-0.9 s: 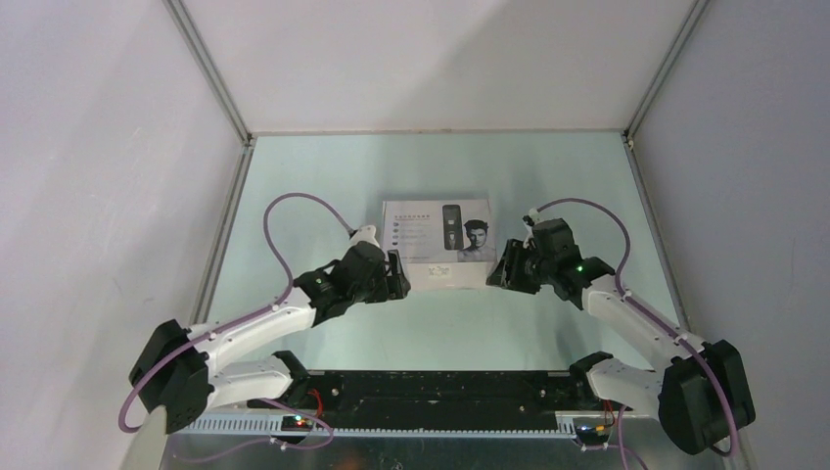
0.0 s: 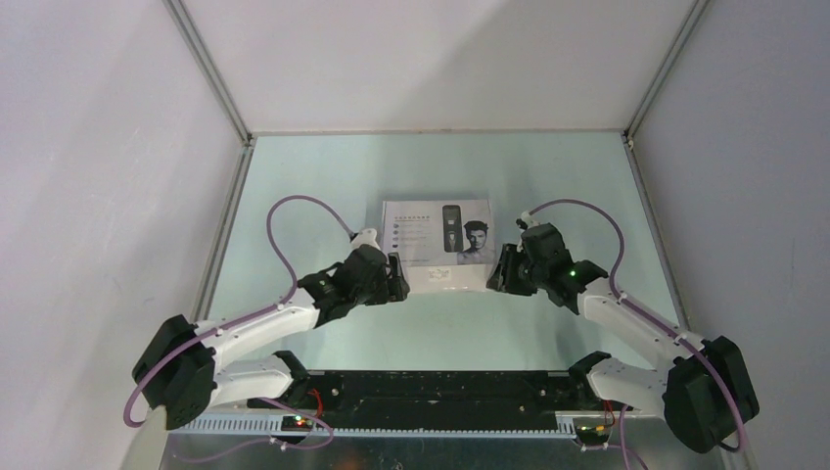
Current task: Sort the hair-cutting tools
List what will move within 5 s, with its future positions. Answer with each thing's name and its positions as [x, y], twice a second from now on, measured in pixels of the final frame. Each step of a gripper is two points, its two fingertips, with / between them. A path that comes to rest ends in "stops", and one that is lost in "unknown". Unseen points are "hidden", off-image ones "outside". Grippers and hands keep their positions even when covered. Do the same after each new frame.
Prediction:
white hair clipper box: [438, 244] [440, 247] [440, 246] [438, 236] [436, 225] [435, 225] [428, 228] [430, 239] [432, 249] [434, 259] [434, 262]
robot's left gripper: [379, 290]/[407, 287] [372, 294]/[400, 290] [370, 291]/[391, 287] [367, 280]/[388, 272] [356, 253]/[376, 241] [359, 259]/[373, 250] [375, 242]/[379, 240] [380, 253]/[388, 251] [381, 278]/[390, 276] [388, 302]/[398, 301] [360, 257]/[368, 253]
robot's right gripper: [489, 284]/[500, 285] [493, 297]/[505, 299] [496, 288]/[504, 289] [494, 283]/[503, 285] [490, 252]/[513, 253] [470, 181]/[492, 181] [459, 214]/[469, 215] [463, 252]/[473, 254] [464, 254]/[474, 257] [469, 262]/[480, 266] [470, 230]/[482, 235]

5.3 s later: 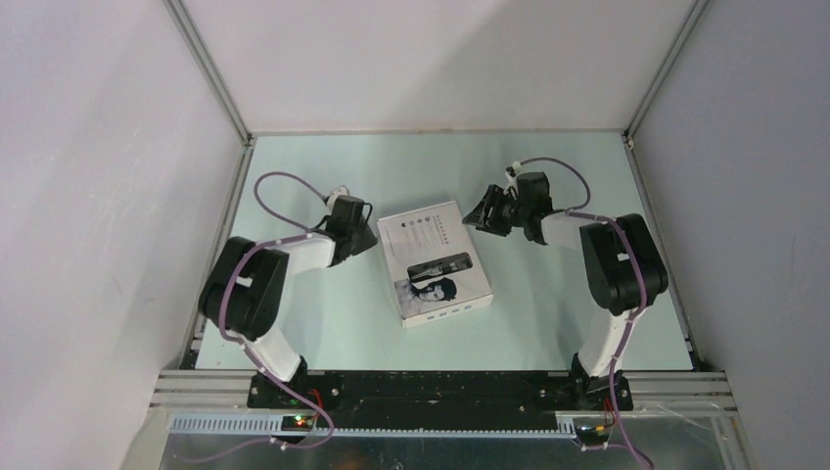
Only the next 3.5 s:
robot's left gripper: [367, 242]/[374, 238] [377, 234]/[386, 229] [367, 259]/[381, 253] [378, 313]/[393, 311] [388, 315]/[403, 315] [347, 282]/[377, 278] [231, 255]/[270, 242] [223, 263]/[263, 249]
robot's right gripper: [464, 220]/[476, 225] [458, 218]/[469, 224] [486, 234]/[501, 240] [478, 284]/[494, 289] [476, 289]/[492, 293] [520, 258]/[548, 265] [590, 247]/[630, 259] [609, 250]/[650, 265]

